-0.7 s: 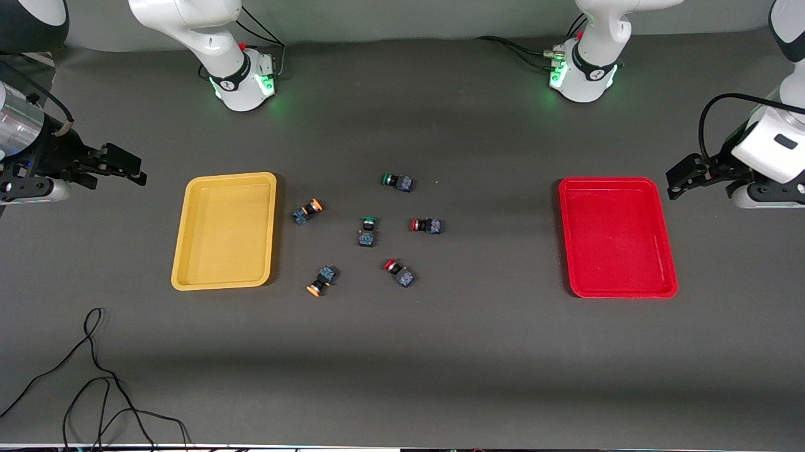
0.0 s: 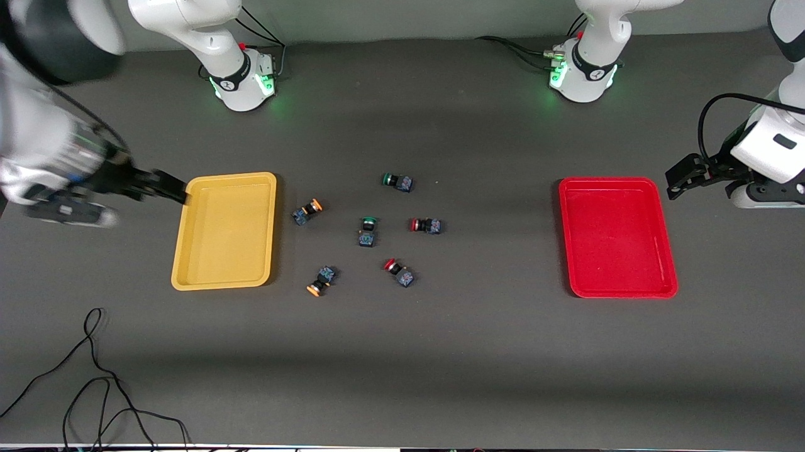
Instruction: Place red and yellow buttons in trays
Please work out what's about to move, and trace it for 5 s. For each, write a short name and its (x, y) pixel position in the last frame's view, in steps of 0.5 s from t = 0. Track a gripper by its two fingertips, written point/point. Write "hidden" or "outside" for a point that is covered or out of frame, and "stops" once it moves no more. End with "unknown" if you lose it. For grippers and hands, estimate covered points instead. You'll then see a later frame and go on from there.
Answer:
yellow-capped push button: (307, 211) (307, 211) (307, 211) (307, 211) (306, 211) (248, 208) hidden hidden hidden (220, 220) (220, 220)
yellow-capped push button: (322, 280) (322, 280) (322, 280) (322, 280) (322, 280) (322, 280) (322, 280) (322, 280) (322, 280) (321, 280) (300, 278)
red-capped push button: (426, 226) (426, 226) (426, 226) (426, 226) (426, 226) (426, 226) hidden hidden hidden hidden (574, 228)
robot's left gripper: (672, 195)/(726, 194) (670, 195)/(724, 194) (618, 191)/(667, 185) (517, 206)/(559, 193) (440, 217)/(473, 201) (436, 243)/(466, 226) (431, 253)/(460, 237) (425, 238)/(452, 224) (420, 223)/(434, 214) (448, 221)/(461, 214) (582, 227)/(599, 223)
robot's right gripper: (142, 196)/(184, 199) (248, 208)/(276, 225) (283, 198)/(305, 218) (288, 206)/(308, 225) (297, 217)/(304, 224) (246, 210)/(254, 217) (208, 219)/(219, 227) (216, 234)/(242, 254) (296, 261)/(321, 281) (313, 270)/(334, 285) (312, 276)/(324, 284)

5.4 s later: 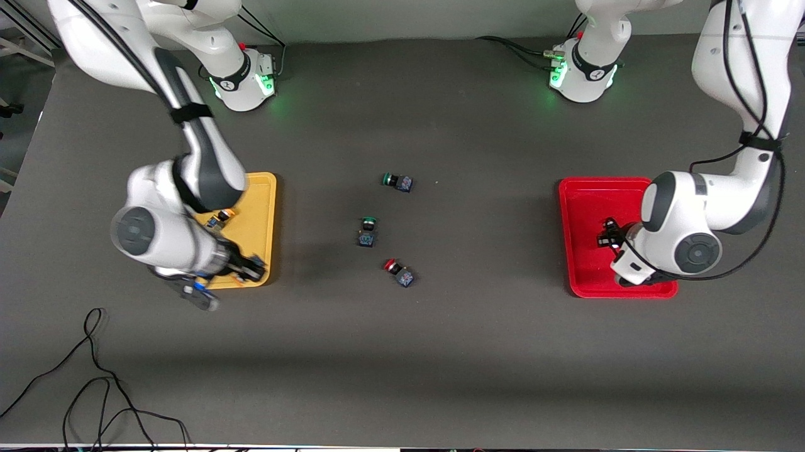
yellow-capped push button: (249, 267) (237, 254) stops
red-capped push button: (399, 272) (399, 272) (399, 272) (399, 272) (399, 272) (424, 273) (489, 274) (554, 275) (595, 265) (599, 257) (600, 257)
robot's left gripper: (604, 234)/(619, 232) (589, 235)/(617, 230) (487, 251)/(519, 232) (414, 285)/(436, 260) (394, 292)/(414, 267) (394, 286)/(404, 273) (437, 281)/(449, 271) (550, 282)/(565, 276) (590, 265)/(603, 259) (591, 264)/(616, 252) (613, 257)/(647, 243)
robot's right gripper: (249, 263)/(262, 271) (230, 247)/(243, 253) (227, 247)/(246, 255) (198, 245)/(227, 259) (161, 211)/(195, 222) (120, 190)/(166, 193) (114, 180)/(161, 181) (117, 178)/(165, 178) (121, 197)/(166, 197) stops

